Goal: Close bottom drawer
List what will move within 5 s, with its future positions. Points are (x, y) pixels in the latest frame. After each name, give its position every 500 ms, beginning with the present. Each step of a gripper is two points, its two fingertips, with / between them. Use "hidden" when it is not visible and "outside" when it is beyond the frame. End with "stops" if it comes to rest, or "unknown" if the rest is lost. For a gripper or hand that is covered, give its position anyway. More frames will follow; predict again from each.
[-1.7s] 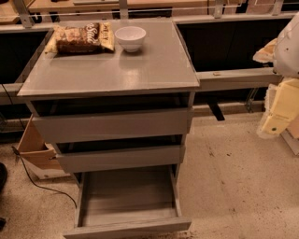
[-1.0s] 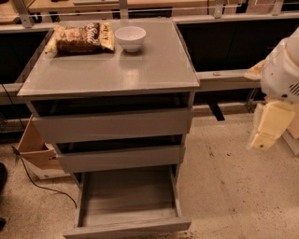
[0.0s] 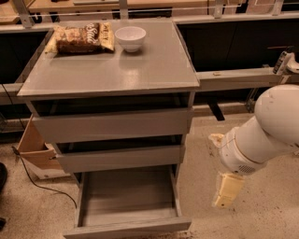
robot gripper with yellow fingers: (210, 137)/(219, 206) (196, 149)/(201, 216) (182, 162)/(184, 226) (168, 174)/(169, 234) (154, 185)/(158, 237) (143, 193)/(149, 237) (140, 191)/(140, 237) (138, 190)/(134, 236) (139, 194)/(135, 237) (140, 199)/(136, 237) (139, 205)/(136, 232)

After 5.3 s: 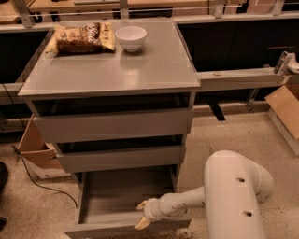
grey wooden drawer: (128, 199) (127, 190) (127, 188) (127, 188) (127, 188) (127, 188) (127, 188) (127, 188) (126, 184) (126, 180) (126, 180)
robot gripper with yellow fingers: (137, 208)/(135, 227) (136, 204)/(135, 211) (135, 200)/(135, 205) (134, 193)/(134, 197) (129, 199)/(129, 204) (126, 209)/(125, 213) (125, 218)/(124, 222) (127, 214)/(127, 217) (128, 207)/(128, 211) (129, 203)/(128, 207) (129, 201)/(128, 204)

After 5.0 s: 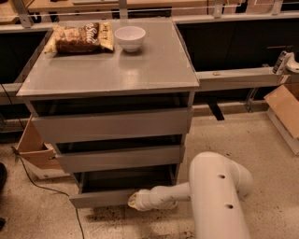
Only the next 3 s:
grey wooden drawer: (126, 180) (126, 175) (126, 172) (126, 170) stops
robot gripper with yellow fingers: (129, 201)/(128, 204) (133, 191)/(132, 195) (137, 186)/(137, 190) (139, 183)/(139, 187) (138, 181)/(138, 185) (144, 182)/(144, 186) (154, 179)/(154, 183)

